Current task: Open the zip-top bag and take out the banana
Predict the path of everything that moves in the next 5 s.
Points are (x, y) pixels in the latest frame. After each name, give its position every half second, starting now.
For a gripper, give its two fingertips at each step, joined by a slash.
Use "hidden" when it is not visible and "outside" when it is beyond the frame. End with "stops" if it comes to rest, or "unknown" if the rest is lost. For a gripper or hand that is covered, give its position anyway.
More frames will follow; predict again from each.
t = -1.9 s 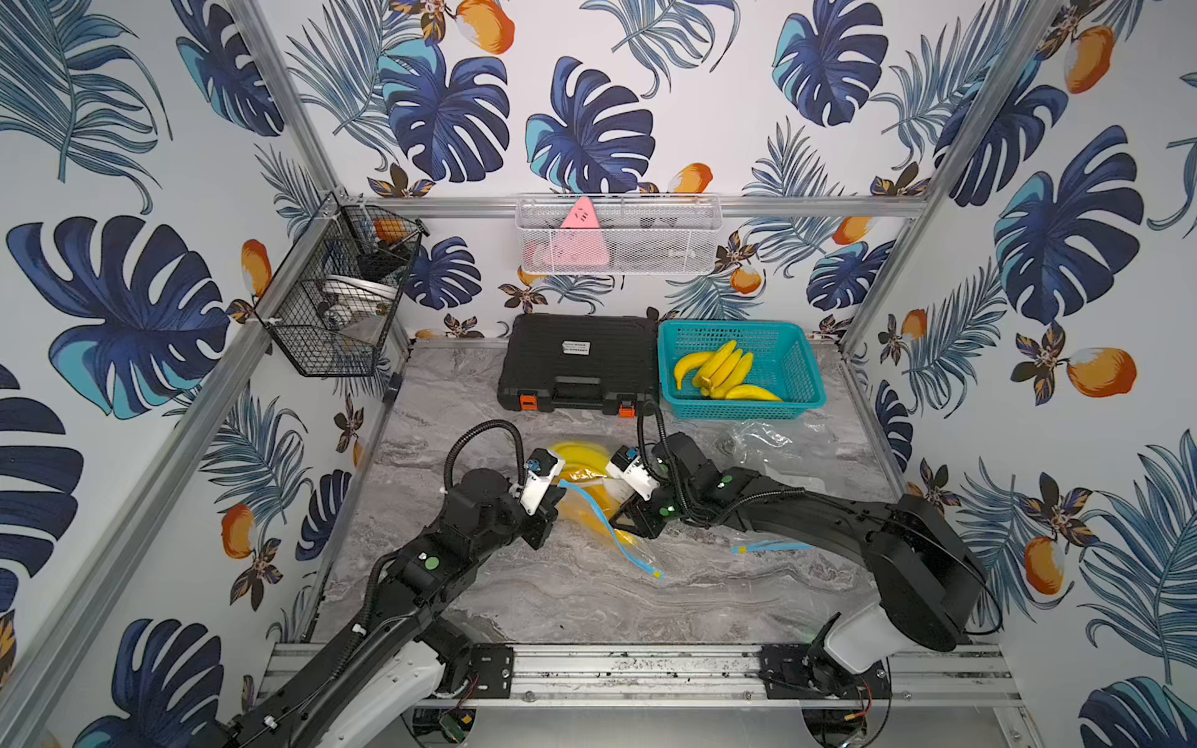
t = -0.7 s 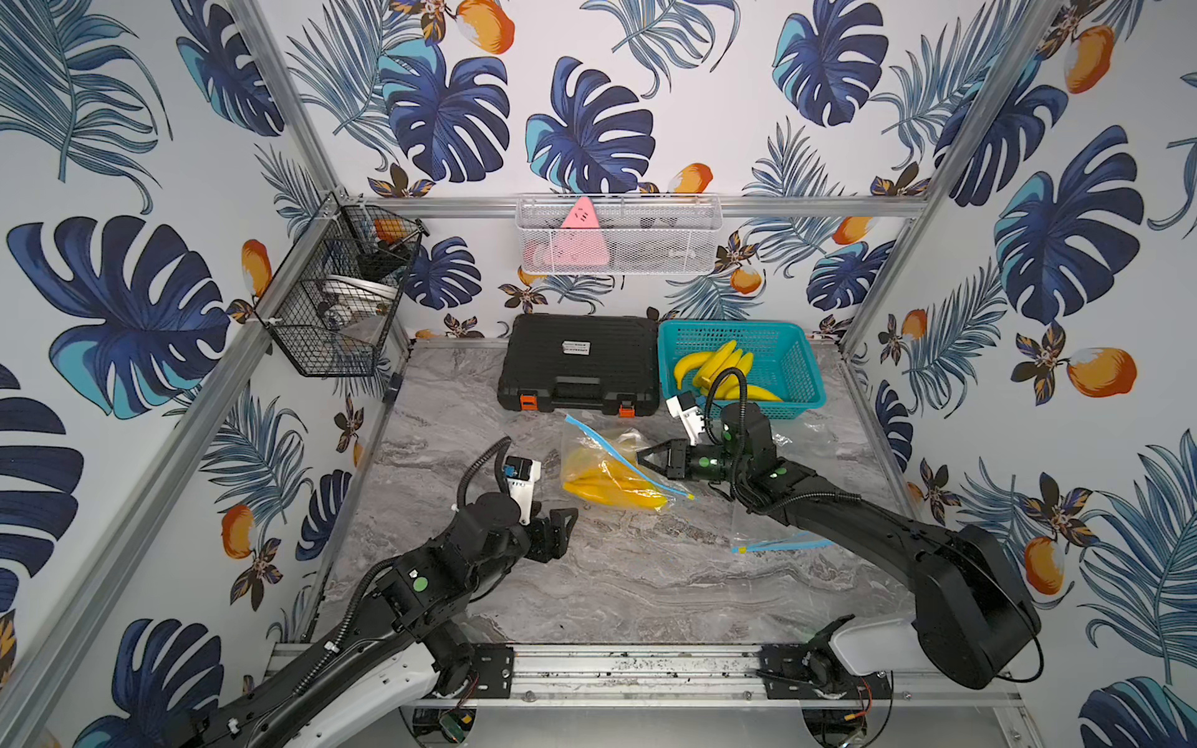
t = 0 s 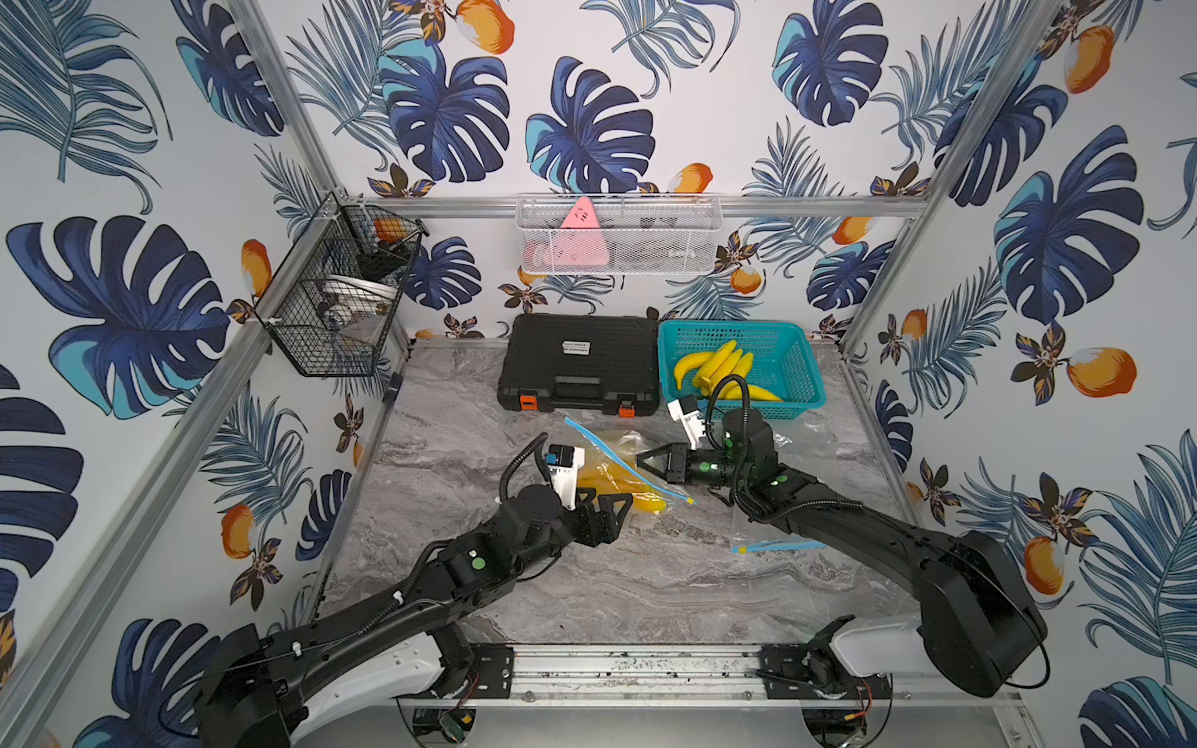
clear zip-top bag with blue seal: (619, 471) (625, 469) (631, 466) (636, 467) (637, 476) (641, 480) (646, 483) (648, 485) (650, 487) stops
orange-yellow banana: (617, 494) (622, 484) (627, 475) (631, 473) (632, 489) (633, 493) (636, 496) (638, 496) (641, 498) stops
orange-yellow banana: (615, 486) (623, 475) (630, 464) (636, 462) (638, 480) (639, 483) (642, 487) (644, 489) (646, 490) stops
bunch of yellow bananas: (612, 481) (622, 475) (632, 470) (639, 467) (635, 470) (635, 467) (638, 466) (640, 468) stops
robot's left gripper: (597, 492)/(632, 499) (617, 485)/(628, 487) (604, 495)/(606, 496) (599, 505)/(602, 505) (574, 465)/(609, 478) (571, 459)/(604, 477) (595, 450)/(618, 470) (600, 449)/(614, 465) (613, 456)/(623, 477) (609, 457)/(614, 470) (617, 476)/(618, 478)
robot's right gripper: (635, 459)/(635, 460) (634, 463)/(634, 463) (656, 445)/(656, 445) (666, 440)/(666, 440) (659, 460)/(659, 460) (660, 464)/(660, 464) (661, 469)/(661, 469) (662, 473)/(662, 473) (661, 473)/(662, 473) (664, 479)/(664, 479) (680, 465)/(688, 462)

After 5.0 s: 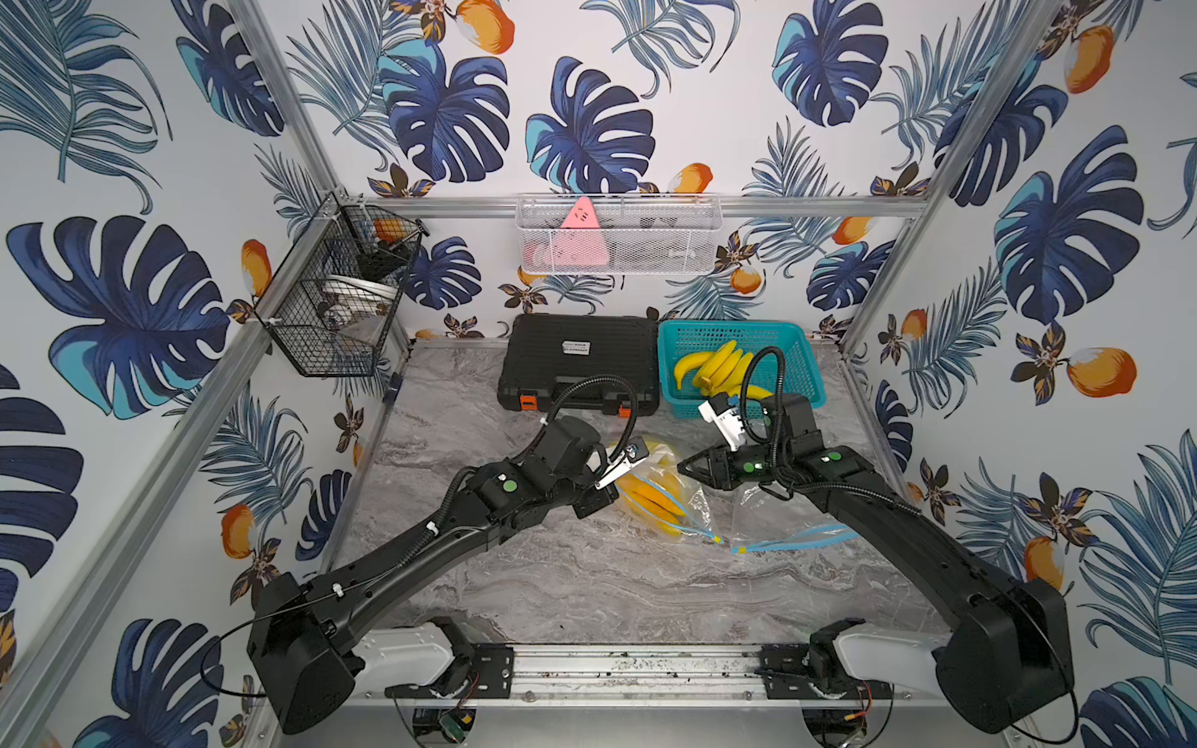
orange-yellow banana: (649, 501) (654, 512) (658, 520) (658, 522) (659, 521) (662, 519) (660, 514) (661, 517) (663, 519) stops
orange-yellow banana: (655, 494) (659, 503) (662, 511) (662, 512) (664, 512) (666, 511) (666, 505) (668, 509) stops
robot's left gripper: (615, 472)/(616, 474) (631, 492)/(632, 493) (636, 495)/(637, 496) (636, 498)/(637, 499) (641, 494)/(642, 495) (639, 503)/(640, 504) (646, 479)/(647, 480) (646, 486)/(650, 498) (646, 488)/(650, 500) (650, 496)/(653, 509) (646, 508)/(648, 522)
robot's right gripper: (678, 467)/(685, 464) (685, 500)/(694, 494) (659, 530)/(670, 522) (668, 510)/(683, 501) (656, 527)/(668, 519) (656, 517)/(671, 510) (661, 525)/(677, 517) stops

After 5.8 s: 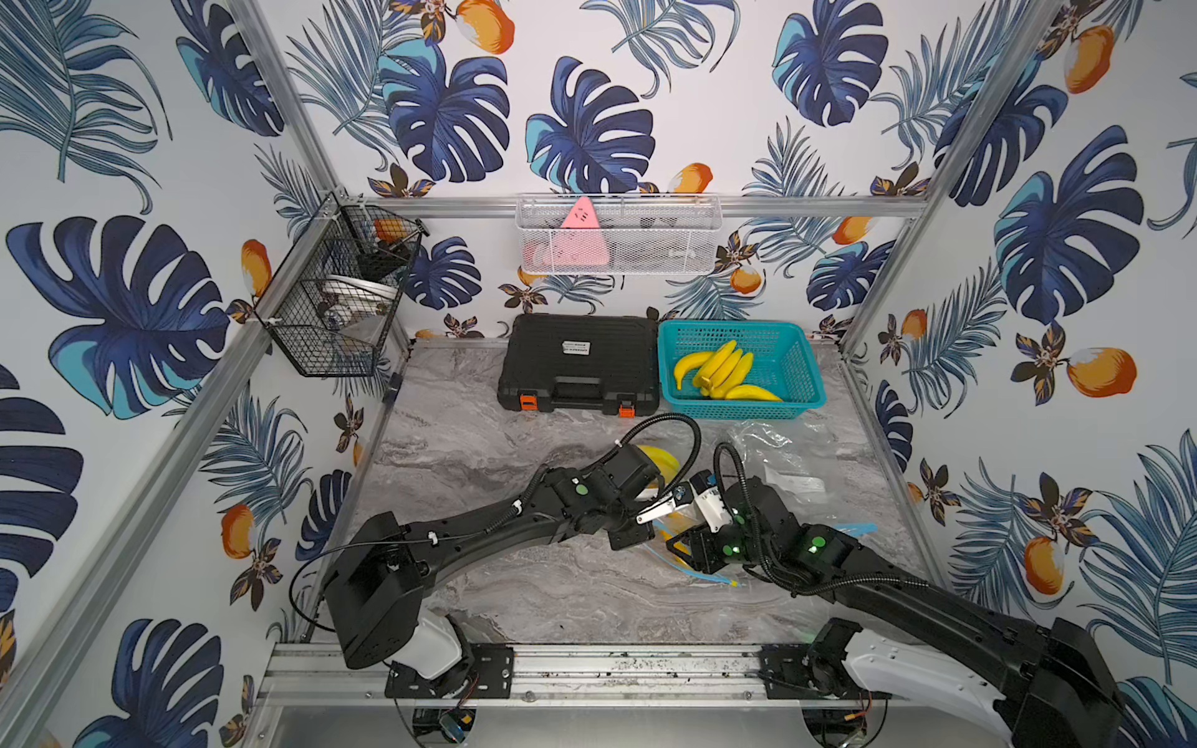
clear zip-top bag with blue seal: (677, 512) (674, 511) (670, 506) (661, 502) (654, 501) (651, 498) (649, 499) (654, 519) stops
orange-yellow banana: (671, 533) (670, 530) (670, 523) (666, 517) (663, 513) (663, 511) (670, 520) (705, 540) (732, 510) (735, 426) (737, 338)
orange-yellow banana: (675, 524) (674, 521) (669, 515) (660, 511) (655, 509) (654, 507) (653, 510) (667, 524) (680, 531) stops
bunch of yellow bananas: (653, 475) (651, 475) (648, 473) (643, 472) (640, 470) (638, 465) (633, 466) (631, 508) (641, 516) (645, 519) (649, 522)
empty clear zip-top bag: (785, 490) (785, 490) (792, 485) (798, 481) stops
robot's right gripper: (667, 545)/(680, 539) (662, 547)/(675, 541) (670, 544)/(686, 539) (682, 547)/(701, 544) (683, 549)/(709, 546) (686, 535)/(697, 534) (692, 562)/(702, 561) (732, 595)/(743, 595) (764, 572)/(777, 574) (769, 497)/(782, 501) (751, 382)/(760, 385)

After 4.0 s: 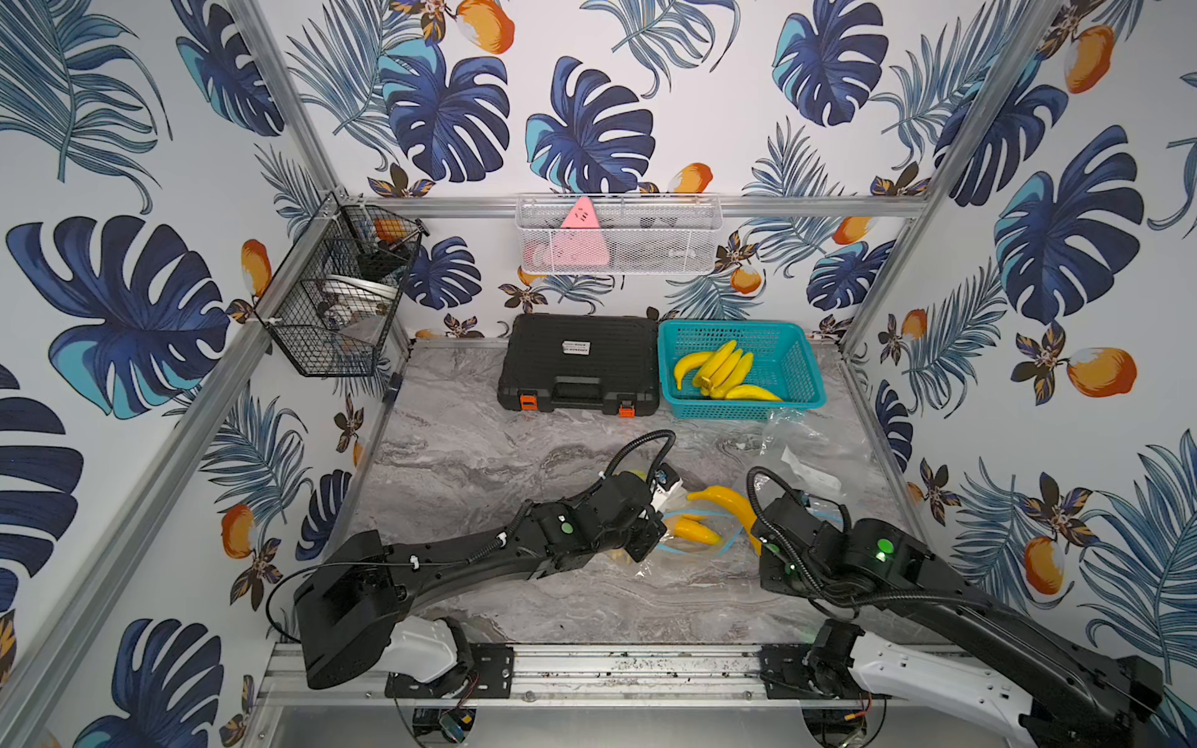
clear zip-top bag with blue seal: (664, 524) (663, 524) (662, 524) (660, 524) (656, 524) (645, 524) (633, 522) (627, 518) (620, 515) (621, 501) (622, 503)
orange-yellow banana: (733, 507) (735, 420) (736, 340) (723, 358) (716, 368) stops
orange-yellow banana: (681, 531) (680, 530) (679, 529) (676, 530) (673, 531) (660, 530) (647, 528) (640, 527) (636, 526) (634, 519) (648, 531)
bunch of yellow bananas: (641, 516) (645, 519) (649, 522) (648, 522) (642, 522) (626, 516) (614, 509) (608, 503) (601, 498) (605, 475) (600, 480)
robot's left gripper: (659, 516)/(660, 517) (657, 509)/(658, 510) (658, 503)/(659, 504) (656, 507)/(657, 508) (648, 510)/(649, 511) (646, 512)/(646, 513) (641, 516)/(642, 517) (638, 523)/(639, 524) stops
robot's right gripper: (765, 569)/(778, 571) (769, 485)/(781, 489) (749, 383)/(758, 386) (740, 399)/(768, 404) (692, 529)/(712, 520) (685, 545)/(706, 535) (680, 550)/(704, 541) (683, 550)/(710, 543) (667, 552)/(688, 544) (668, 547)/(673, 544) (660, 563)/(666, 561)

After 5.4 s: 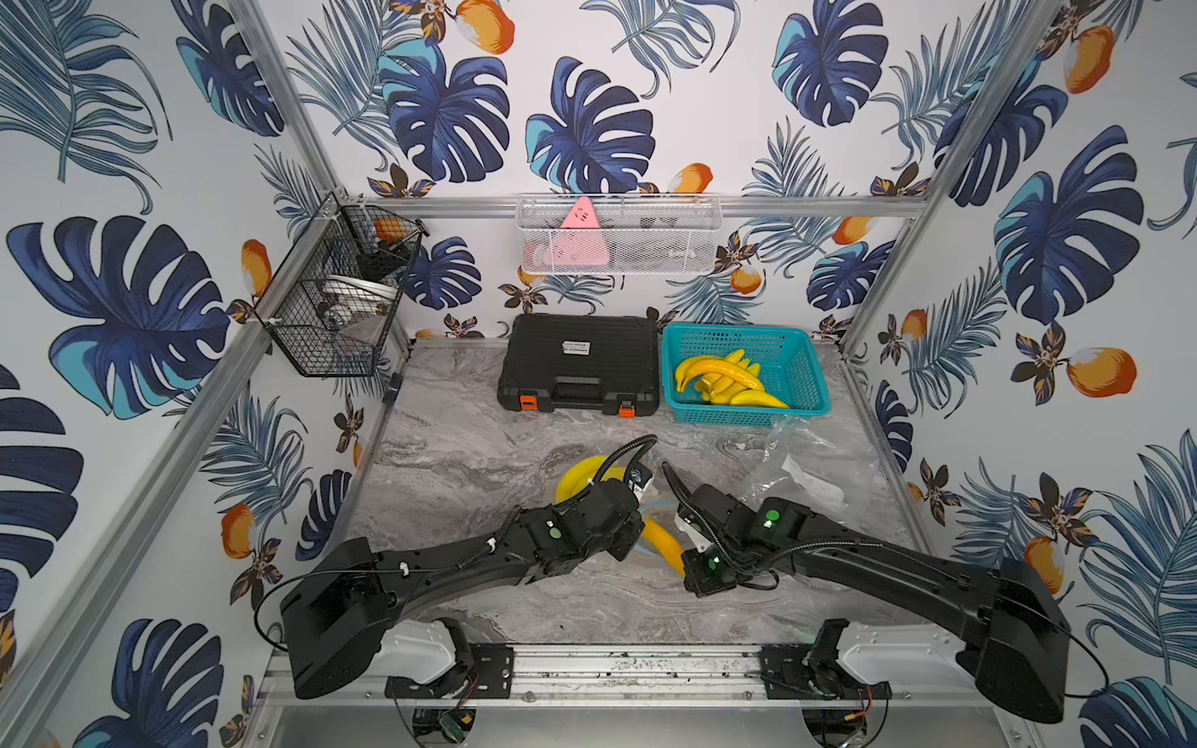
orange-yellow banana: (660, 542) (699, 520) (747, 413) (730, 365) (713, 352) stops
robot's left gripper: (631, 513)/(632, 514) (627, 506)/(629, 507) (627, 509)/(628, 510) (624, 509)/(625, 510) (624, 509)/(625, 510) (622, 509)/(623, 510) (621, 516)/(622, 517) (623, 516)/(624, 517) (626, 512)/(627, 513) (621, 508)/(622, 509) (592, 485)/(623, 501)
robot's right gripper: (688, 586)/(693, 584) (740, 585)/(746, 585) (770, 491)/(778, 492) (746, 379)/(758, 382) (698, 452)/(725, 447) (668, 538)/(691, 528) (643, 518)/(669, 506) (623, 534)/(646, 513) (610, 540)/(636, 525) (623, 543)/(651, 531) (626, 531)/(655, 522)

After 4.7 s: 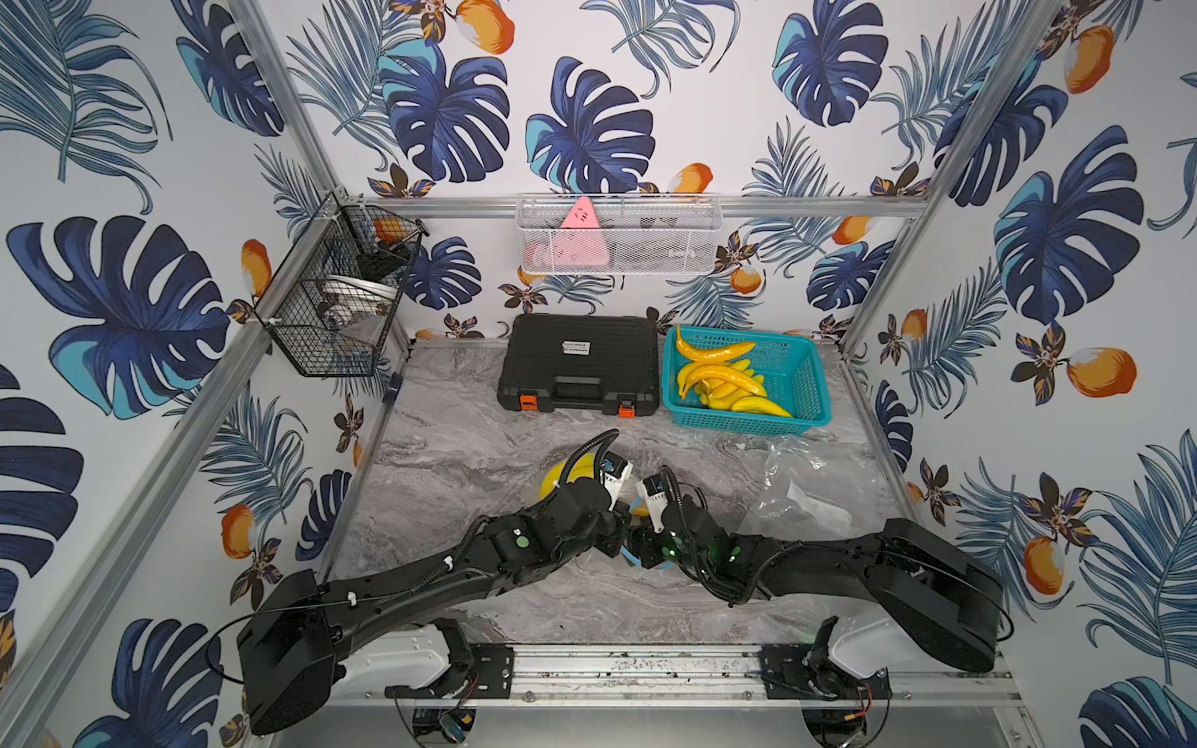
clear zip-top bag with blue seal: (602, 505) (608, 505) (612, 505) (618, 511) (619, 514) (619, 519) (617, 517) (617, 513) (617, 510) (627, 512) (627, 512)
bunch of yellow bananas: (582, 486) (595, 488) (600, 492) (608, 507) (608, 512) (610, 517) (605, 515) (603, 513) (601, 511) (615, 516) (617, 516)
robot's left gripper: (626, 507)/(628, 508) (548, 450)/(580, 455) (551, 458)/(574, 459) (565, 484)/(581, 484) (578, 490)/(582, 490) (582, 494)/(583, 494) (580, 492)/(581, 492) (560, 484)/(561, 484) (561, 488)/(562, 488) (572, 499)/(572, 499) (571, 507)/(589, 508)
robot's right gripper: (613, 534)/(641, 522) (639, 526)/(667, 519) (651, 536)/(678, 530) (629, 520)/(653, 521) (607, 521)/(632, 521) (619, 534)/(643, 531) (603, 534)/(628, 532) (592, 528)/(620, 524) (597, 523)/(611, 520) (630, 531)/(640, 533) (634, 532)/(644, 533)

